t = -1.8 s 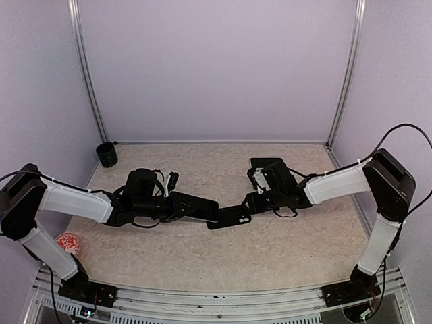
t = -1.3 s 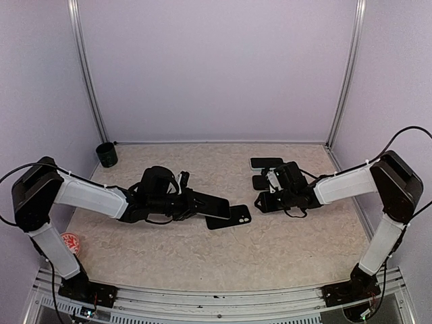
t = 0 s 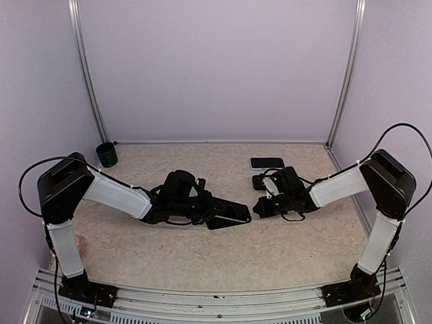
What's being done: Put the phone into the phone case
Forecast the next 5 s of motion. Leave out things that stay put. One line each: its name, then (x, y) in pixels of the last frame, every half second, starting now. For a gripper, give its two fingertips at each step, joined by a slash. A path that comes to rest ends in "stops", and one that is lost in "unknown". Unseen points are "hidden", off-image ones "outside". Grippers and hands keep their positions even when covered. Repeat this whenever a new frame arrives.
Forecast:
robot's right gripper: (254, 210)/(254, 210) (254, 212)/(254, 212) (251, 213)/(252, 213) (249, 214)/(249, 213) (249, 213)/(250, 213) (249, 213)/(250, 213) (249, 213)/(250, 213) (246, 210)/(255, 207) (241, 203)/(252, 202) (240, 205)/(249, 206) (237, 207)/(243, 209)

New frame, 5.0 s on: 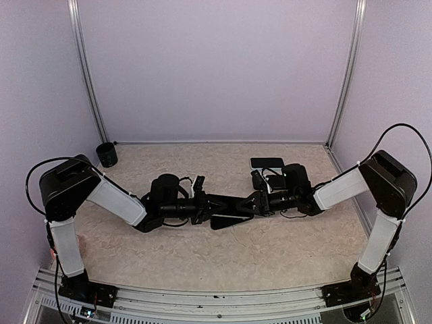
black phone case: (231, 216) (231, 215) (231, 212) (230, 208) (228, 205) (228, 205) (228, 205) (230, 204) stops
robot's left gripper: (226, 208)/(226, 207) (227, 207)/(227, 207) (227, 207)/(228, 206) (228, 205)/(228, 204) (227, 203)/(227, 202) (226, 206)/(227, 202) (223, 203)/(226, 197) (218, 202)/(223, 195) (208, 198)/(214, 191) (197, 193)/(204, 185) (199, 200)/(205, 193)
robot's right gripper: (238, 207)/(244, 209) (234, 208)/(238, 211) (232, 207)/(235, 210) (230, 205)/(232, 208) (231, 202)/(231, 205) (230, 203)/(230, 205) (231, 203)/(230, 205) (232, 203)/(231, 206) (234, 202)/(233, 204) stops

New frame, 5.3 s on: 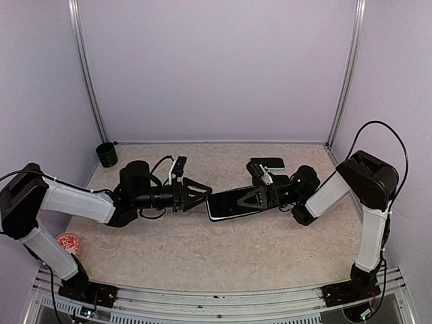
black smartphone: (235, 203) (236, 203) (236, 203) (237, 203) (236, 199) (236, 193) (236, 192) (236, 191) (237, 190) (240, 185) (241, 183)
black phone case: (235, 204) (236, 203) (236, 203) (237, 203) (236, 199) (236, 193) (236, 192) (236, 191) (237, 190) (240, 185) (241, 183)
robot's left gripper: (208, 197)/(211, 191) (212, 199)/(214, 193) (215, 201)/(215, 199) (215, 201)/(216, 200) (215, 203)/(217, 199) (217, 204)/(219, 200) stops
robot's right gripper: (238, 202)/(237, 203) (239, 201)/(237, 202) (240, 201)/(238, 202) (239, 203)/(237, 204) (240, 196)/(238, 196) (240, 188)/(239, 189) (240, 187)/(239, 188) (241, 186)/(240, 187) (243, 186)/(242, 186) (244, 181)/(244, 181) (245, 181)/(244, 181)

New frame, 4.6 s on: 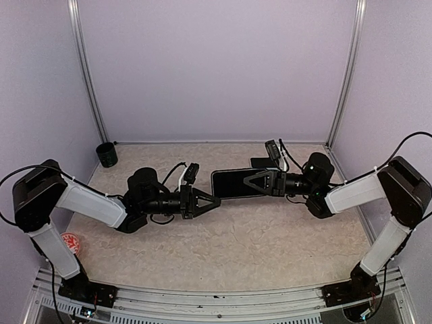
black smartphone: (240, 184) (242, 183) (241, 183) (241, 185) (240, 187) (241, 189) (242, 192) (243, 194) (242, 193) (242, 196) (240, 197)
black phone case: (240, 184) (242, 183) (241, 183) (241, 185) (240, 187) (241, 189) (242, 192) (243, 194) (242, 193) (242, 196) (240, 197)
robot's left gripper: (220, 203)/(220, 202) (217, 203)/(218, 200) (215, 201)/(217, 198) (218, 198)/(219, 195) (220, 198)/(220, 198) (219, 202)/(220, 200) (210, 192)/(214, 188) (215, 184)/(219, 181) (220, 189)/(221, 189) (219, 192)/(220, 191) (213, 189)/(219, 187)
robot's right gripper: (245, 180)/(244, 180) (245, 180)/(245, 180) (245, 180)/(244, 180) (244, 182)/(243, 182) (245, 183)/(244, 184) (245, 186)/(245, 186) (247, 189)/(246, 190) (246, 191)/(245, 192) (245, 189)/(244, 190) (244, 193)/(243, 193) (243, 194)/(242, 194)

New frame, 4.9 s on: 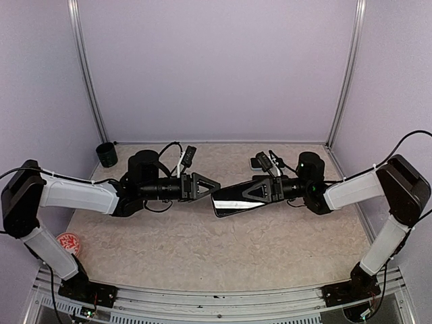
black smartphone: (240, 198) (239, 191) (239, 187) (239, 189) (238, 192) (237, 198) (247, 198) (258, 199) (267, 201) (274, 205) (277, 205)
black phone case: (240, 198) (239, 191) (239, 187) (239, 189) (238, 192) (237, 198) (247, 198) (258, 199) (267, 201) (274, 205) (277, 205)
robot's left gripper: (214, 189)/(219, 186) (218, 196)/(223, 194) (225, 197)/(226, 197) (225, 198)/(226, 198) (223, 201)/(224, 200) (223, 207)/(224, 206) (234, 206)/(235, 205) (247, 205)/(248, 204) (255, 207)/(256, 206) (263, 212)/(264, 210) (268, 212)/(269, 211)
robot's right gripper: (243, 195)/(242, 195) (243, 187)/(242, 187) (243, 184)/(243, 185) (246, 184)/(243, 186) (258, 178)/(256, 181) (263, 178)/(264, 180) (265, 181)/(270, 181) (269, 176)/(278, 175) (271, 174)/(283, 173) (273, 175)/(284, 175) (274, 178)/(285, 177)

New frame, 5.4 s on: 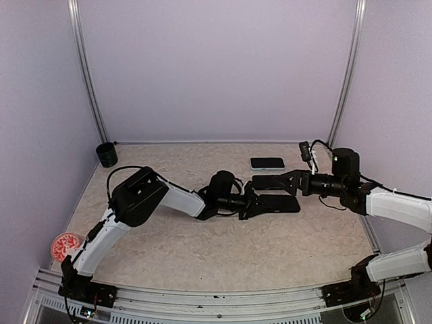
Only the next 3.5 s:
robot's left gripper: (270, 209)/(270, 208) (268, 209)/(271, 205) (265, 212)/(269, 205) (260, 212)/(264, 205) (258, 209)/(263, 201) (255, 211)/(260, 204) (241, 190)/(250, 181) (199, 167)/(221, 163)
robot's right gripper: (274, 179)/(286, 178) (274, 179)/(286, 178) (274, 179)/(286, 179) (274, 179)/(285, 178) (273, 179)/(285, 179) (273, 180)/(285, 179) (274, 182)/(287, 180) (286, 175)/(306, 172)

